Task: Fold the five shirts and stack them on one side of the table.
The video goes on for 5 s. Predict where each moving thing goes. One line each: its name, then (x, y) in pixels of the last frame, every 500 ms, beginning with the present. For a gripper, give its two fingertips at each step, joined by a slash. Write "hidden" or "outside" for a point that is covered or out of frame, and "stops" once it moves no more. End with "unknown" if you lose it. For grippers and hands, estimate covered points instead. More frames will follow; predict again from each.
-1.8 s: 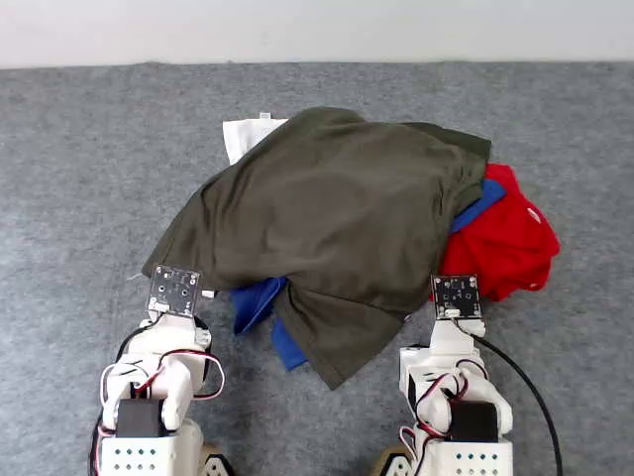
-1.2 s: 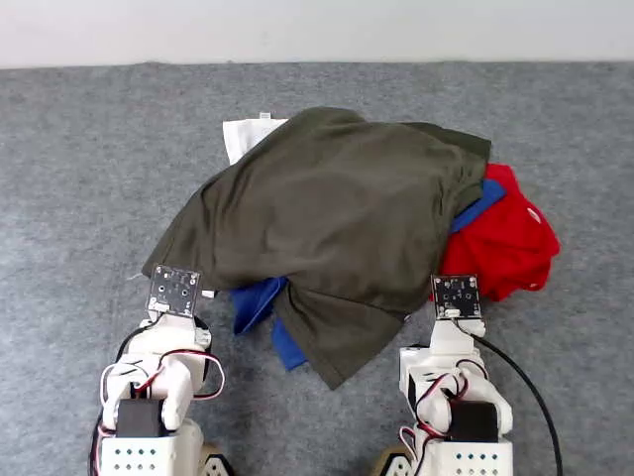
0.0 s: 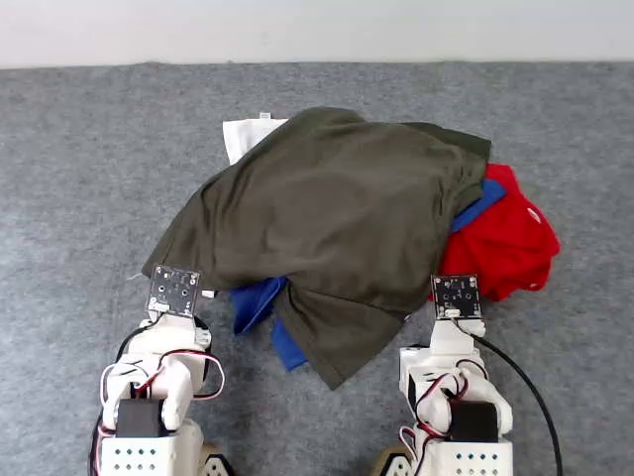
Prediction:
olive green shirt: (329, 226) (329, 226) (329, 226) (329, 226) (329, 226) (327, 221) (295, 209) (158, 215) (48, 222) (49, 233) (51, 244)
dark blue shirt: (345, 262) (345, 262) (345, 262) (345, 262) (345, 261) (345, 256) (319, 244) (180, 252) (69, 261) (65, 277) (62, 294)
white shirt: (295, 210) (295, 210) (295, 210) (295, 210) (295, 210) (296, 211) (278, 219) (183, 243) (107, 262) stops
turquoise shirt: hidden hidden hidden hidden hidden hidden (345, 241) (312, 244) (285, 246) stops
left gripper: (192, 327)/(182, 327) (203, 327)/(192, 324) (214, 327)/(202, 321) (243, 313)/(227, 299) (294, 288)/(268, 261) (307, 289)/(277, 262) (253, 254)/(246, 246) (113, 242)/(109, 235) (20, 236)/(18, 227) (121, 249)/(106, 230) (221, 262)/(195, 234)

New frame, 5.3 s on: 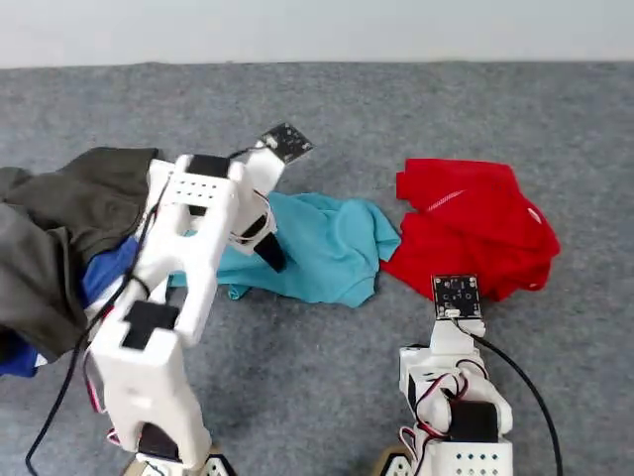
turquoise shirt: (285, 246) (285, 231) (180, 175) (121, 202) (79, 253) stops
left gripper: (281, 270)/(248, 236) (247, 222)/(235, 210) (118, 161)/(107, 158) (71, 197)/(42, 192) (52, 258)/(0, 248) (79, 247)/(16, 239) (113, 264)/(45, 260) (119, 269)/(50, 264) (121, 269)/(50, 265) (122, 274)/(51, 270) (127, 284)/(59, 280)
right gripper: (434, 347)/(444, 347) (434, 347)/(444, 347) (434, 347)/(444, 347) (434, 347)/(444, 347) (434, 347)/(444, 347) (432, 347)/(443, 347) (428, 345)/(440, 345) (429, 307)/(453, 306) (433, 296)/(459, 276) (430, 296)/(457, 273) (442, 290)/(452, 280)

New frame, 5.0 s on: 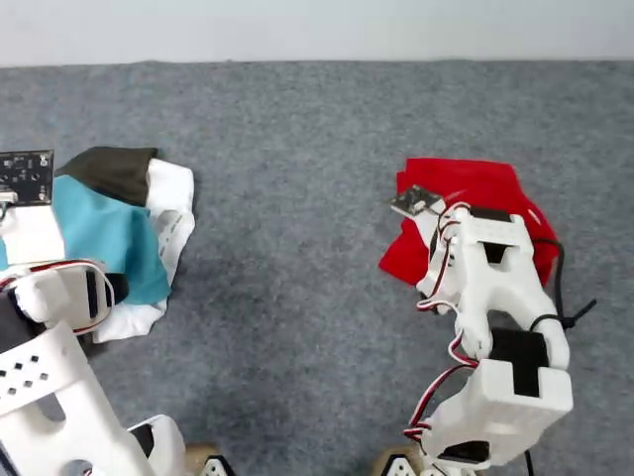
red shirt: (471, 231) (459, 228) (448, 224) (437, 238) (425, 252) (414, 266) (414, 266) (414, 267) (395, 268) (336, 243) (289, 211)
left gripper: (127, 284)/(59, 280) (128, 284)/(59, 280) (129, 284)/(59, 280) (120, 294)/(57, 293) (112, 303)/(54, 306) (103, 313)/(52, 319) (103, 313)/(52, 319) (103, 313)/(52, 319) (108, 317)/(56, 322) (115, 323)/(61, 327) (120, 323)/(67, 327)
right gripper: (442, 290)/(452, 280) (429, 240)/(439, 231) (416, 190)/(426, 182) (393, 233)/(408, 220) (370, 276)/(390, 258) (347, 319)/(372, 296) (345, 351)/(364, 319) (345, 341)/(355, 326) (326, 286)/(334, 276) (302, 184)/(311, 174) (306, 111)/(316, 102)

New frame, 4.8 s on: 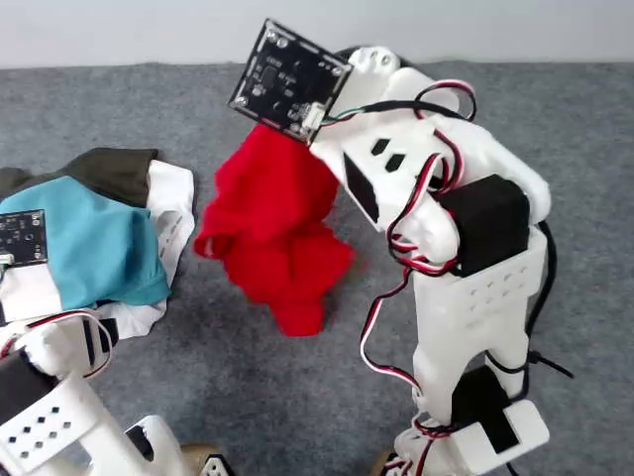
red shirt: (275, 220) (308, 197) (341, 173) (375, 145) (371, 164) (370, 210) (366, 245) (363, 252) (363, 252) (363, 252) (357, 249)
left gripper: (115, 323)/(61, 327) (127, 322)/(75, 326) (140, 320)/(88, 324) (145, 319)/(93, 323) (145, 319)/(93, 323) (147, 320)/(95, 322) (157, 323)/(107, 316) (230, 342)/(187, 315) (285, 367)/(263, 329) (301, 381)/(281, 345) (280, 347)/(270, 336)
right gripper: (291, 133)/(301, 123) (328, 78)/(338, 72) (366, 22)/(375, 20) (399, 1)/(409, 0) (411, 36)/(420, 29) (325, 175)/(337, 165) (325, 275)/(347, 256) (396, 276)/(422, 255) (470, 301)/(495, 284) (489, 319)/(515, 301) (491, 317)/(517, 299)

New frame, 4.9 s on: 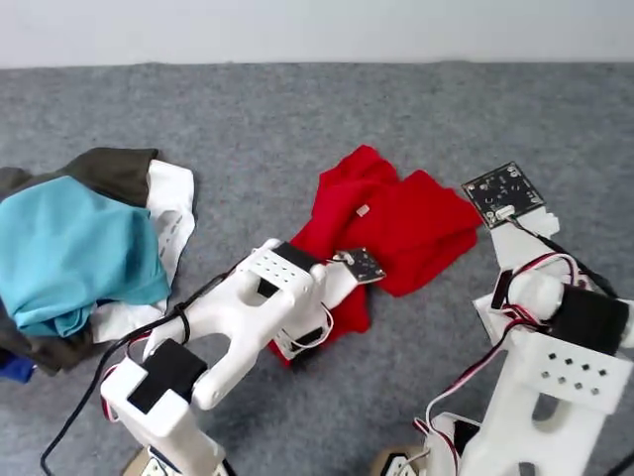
red shirt: (363, 252) (336, 239) (308, 233) (279, 258) (284, 265) (284, 268) (284, 269) (288, 271) (302, 281) (307, 287) (307, 288)
left gripper: (295, 361)/(285, 349) (219, 292)/(210, 282) (154, 245)/(146, 237) (143, 292)/(133, 284) (156, 315)/(148, 307) (157, 315)/(149, 307) (157, 315)/(149, 307) (159, 316)/(151, 308) (171, 321)/(163, 313) (180, 330)/(172, 322) (182, 335)/(174, 327)
right gripper: (491, 317)/(517, 299) (491, 317)/(517, 299) (475, 309)/(500, 291) (388, 266)/(412, 244) (321, 229)/(344, 208) (301, 221)/(314, 209) (314, 236)/(322, 228) (344, 267)/(353, 259) (393, 334)/(402, 326) (395, 365)/(410, 351) (372, 355)/(394, 336)

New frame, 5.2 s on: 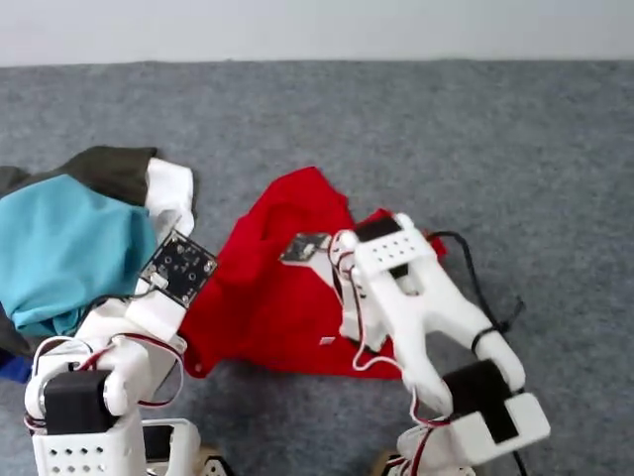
red shirt: (307, 288) (307, 288) (308, 289) (308, 291) (308, 292) (307, 289) (292, 255) (278, 233) (281, 245) (298, 275) (326, 239)
left gripper: (182, 335)/(174, 327) (182, 335)/(174, 327) (184, 335)/(176, 327) (184, 335)/(176, 327) (184, 335)/(176, 327) (184, 335)/(176, 327) (145, 257)/(134, 245) (65, 190)/(52, 177) (10, 222)/(0, 220) (50, 220)/(40, 217) (149, 101)/(140, 90)
right gripper: (365, 347)/(388, 327) (372, 349)/(390, 329) (380, 341)/(392, 326) (376, 352)/(390, 336) (373, 360)/(384, 347) (365, 339)/(374, 331) (401, 255)/(411, 248) (478, 183)/(492, 176) (588, 150)/(606, 141) (599, 173)/(604, 167) (521, 136)/(529, 130)

